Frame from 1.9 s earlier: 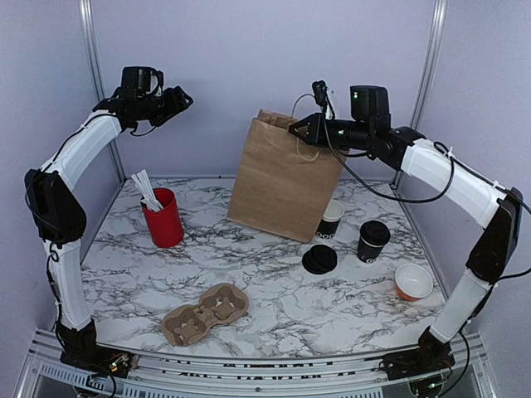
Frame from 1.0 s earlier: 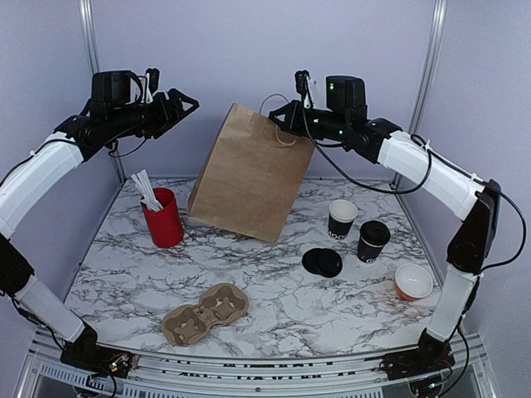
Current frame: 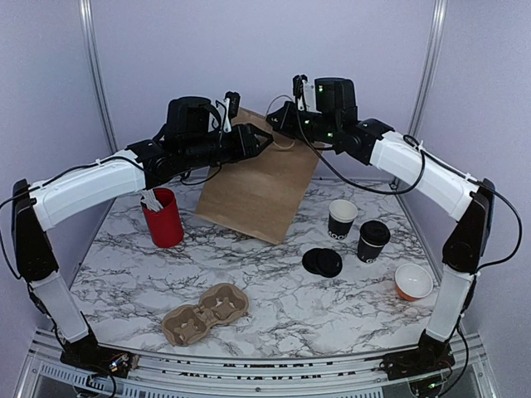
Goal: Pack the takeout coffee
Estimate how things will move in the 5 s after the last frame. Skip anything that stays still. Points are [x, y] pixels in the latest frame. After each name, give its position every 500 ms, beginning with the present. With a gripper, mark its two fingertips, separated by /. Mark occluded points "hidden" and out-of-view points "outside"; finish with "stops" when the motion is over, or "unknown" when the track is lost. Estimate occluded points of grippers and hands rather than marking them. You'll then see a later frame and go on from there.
brown paper bag: [259, 176] [260, 179] [259, 187] [255, 196] [263, 191] [265, 184] [246, 194] [262, 193] [266, 193] [257, 198] [245, 198]
robot's left gripper: [259, 144]/[272, 139] [270, 146]/[279, 143] [280, 143]/[280, 143] [260, 112]/[260, 112] [270, 105]/[270, 105] [266, 104]/[266, 104] [247, 125]/[247, 125] [260, 114]/[260, 114] [263, 116]/[263, 116] [260, 123]/[260, 117] [229, 124]/[231, 113]
robot's right gripper: [268, 119]/[268, 119] [265, 120]/[265, 120] [263, 122]/[272, 125] [274, 109]/[295, 114] [305, 124]/[326, 127] [316, 131]/[337, 134] [319, 146]/[340, 149] [320, 158]/[340, 159] [306, 182]/[324, 179] [274, 197]/[292, 191] [246, 213]/[267, 205]

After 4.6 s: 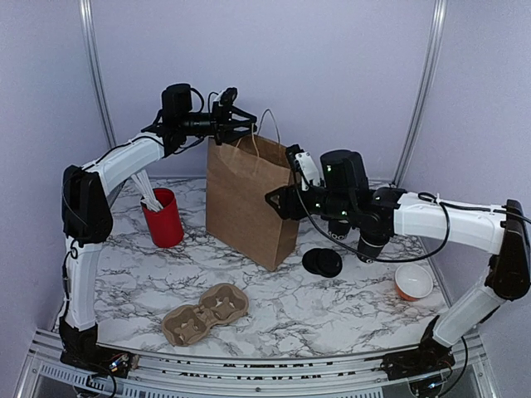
brown paper bag: [253, 200] [242, 197] [227, 196] [222, 195] stops
cardboard cup carrier: [205, 314] [205, 314] [205, 314] [205, 314] [205, 314] [205, 314] [205, 314] [205, 314] [207, 314] [215, 313] [240, 307]
robot's left gripper: [254, 129]/[254, 121] [220, 117]/[223, 107] [196, 133]/[209, 122] [174, 126]/[192, 117] [174, 132]/[191, 125] [175, 144]/[185, 139] [174, 136]/[185, 131] [162, 128]/[178, 120] [156, 132]/[173, 124] stops
robot's right gripper: [266, 198]/[285, 192] [241, 213]/[262, 205] [212, 197]/[234, 190] [200, 195]/[222, 187] [209, 191]/[234, 183] [210, 224]/[238, 215] [198, 304]/[222, 289] [183, 316]/[204, 302] [192, 320]/[211, 306] [196, 322]/[212, 309] [237, 317]/[254, 305]

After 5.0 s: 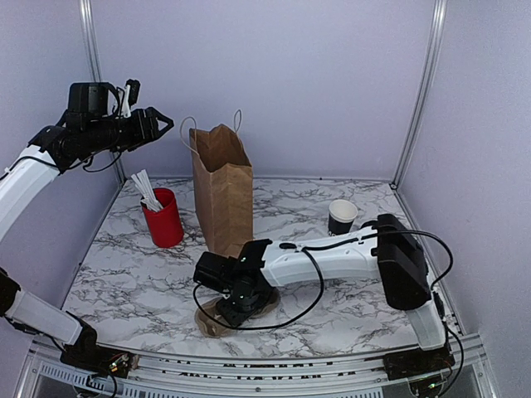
brown paper bag: [222, 195] [222, 195] [222, 195] [222, 195] [222, 195] [222, 195] [222, 195] [222, 195] [223, 193] [215, 182] [222, 201]
cardboard cup carrier: [237, 308] [273, 294] [270, 294] [269, 295] [268, 296] [272, 293] [281, 287] [290, 265] [304, 229] [310, 196] [327, 171]
robot's left gripper: [155, 132]/[172, 124] [156, 133]/[173, 125] [157, 133]/[174, 125] [158, 134]/[175, 125] [158, 134]/[175, 125] [160, 133]/[177, 121] [161, 133]/[176, 121] [172, 132]/[187, 125] [190, 121]/[190, 121] [207, 103]/[207, 103] [219, 131]/[219, 131]
robot's right gripper: [232, 319]/[248, 307] [258, 299]/[277, 289] [256, 294]/[276, 286] [261, 298]/[277, 291] [258, 300]/[276, 293] [261, 298]/[274, 293] [273, 288]/[285, 282] [284, 265]/[296, 260] [297, 230]/[309, 227] [302, 198]/[315, 196] [322, 175]/[337, 173]

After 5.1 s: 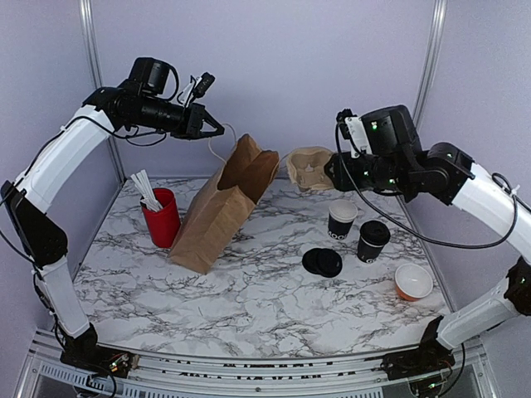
brown paper bag: [223, 204] [231, 229] [231, 233] [231, 232] [231, 232] [230, 233] [232, 236] [233, 239] [232, 238] [237, 234] [251, 234]
cardboard cup carrier: [329, 167] [327, 151] [289, 184] [264, 202] [252, 217] [248, 217] [245, 225] [246, 232] [246, 234] [250, 237] [261, 245]
robot's left gripper: [223, 132]/[223, 132] [242, 151]/[242, 151] [236, 153]/[236, 153] [235, 152]/[235, 152] [235, 153]/[235, 153] [233, 154]/[233, 154] [245, 162]/[245, 162] [254, 166]/[254, 166] [254, 161]/[254, 161] [252, 135]/[252, 135] [253, 132]/[253, 132]
robot's right gripper: [327, 168]/[341, 166] [326, 149]/[340, 146] [290, 186]/[301, 177] [263, 201]/[272, 189] [250, 218]/[258, 207] [250, 215]/[259, 205] [245, 225]/[254, 215] [245, 232]/[254, 222] [247, 235]/[256, 224] [242, 213]/[252, 202] [250, 215]/[260, 203]

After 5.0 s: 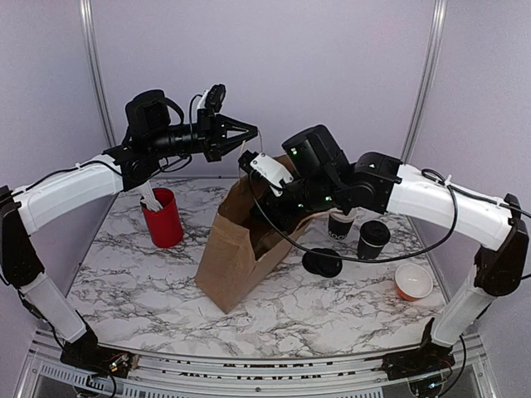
brown paper bag: [251, 234] [250, 235] [248, 234] [246, 231] [246, 231] [246, 231] [247, 231] [240, 232] [217, 232] [213, 232] [212, 232]
robot's left gripper: [256, 131]/[256, 131] [229, 145]/[229, 145] [227, 140]/[227, 140] [218, 142]/[226, 127] [195, 140]/[208, 124] [176, 174]/[192, 161] [185, 218]/[201, 211] [188, 247]/[203, 240] [160, 243]/[174, 234] [131, 216]/[147, 206] [116, 194]/[136, 180]
robot's right gripper: [251, 213]/[261, 202] [238, 198]/[249, 187] [243, 167]/[260, 155] [290, 144]/[318, 137] [317, 177]/[341, 177] [314, 216]/[330, 215] [307, 228]/[322, 227] [289, 226]/[303, 226] [251, 225]/[265, 222] [248, 223]/[262, 220] [282, 198]/[298, 196]

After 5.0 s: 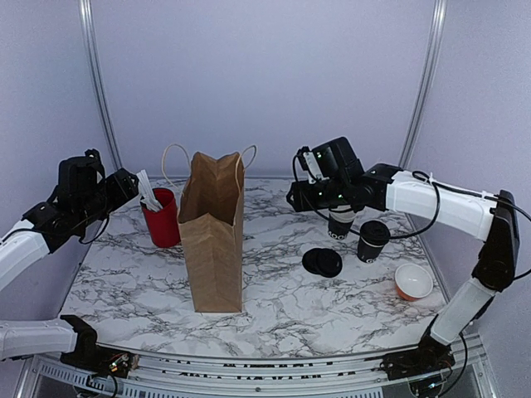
lidded black coffee cup: [373, 241] [373, 241] [373, 241] [373, 241] [373, 242] [373, 242] [374, 243] [376, 233] [373, 200] [357, 163] [338, 138]
robot's left gripper: [115, 193]/[136, 178] [116, 185]/[142, 167] [121, 183]/[147, 166] [121, 183]/[147, 165] [120, 181]/[145, 164] [120, 181]/[145, 164] [119, 180]/[145, 162] [117, 158]/[142, 141] [146, 151]/[161, 141] [174, 155]/[180, 153] [191, 138]/[191, 138]
robot's right gripper: [289, 198]/[306, 196] [336, 199]/[360, 198] [368, 215]/[397, 217] [368, 223]/[396, 225] [365, 226]/[390, 226] [364, 230]/[388, 230] [366, 230]/[387, 230] [369, 220]/[390, 220] [368, 188]/[390, 189] [355, 150]/[378, 152] [327, 119]/[351, 119]

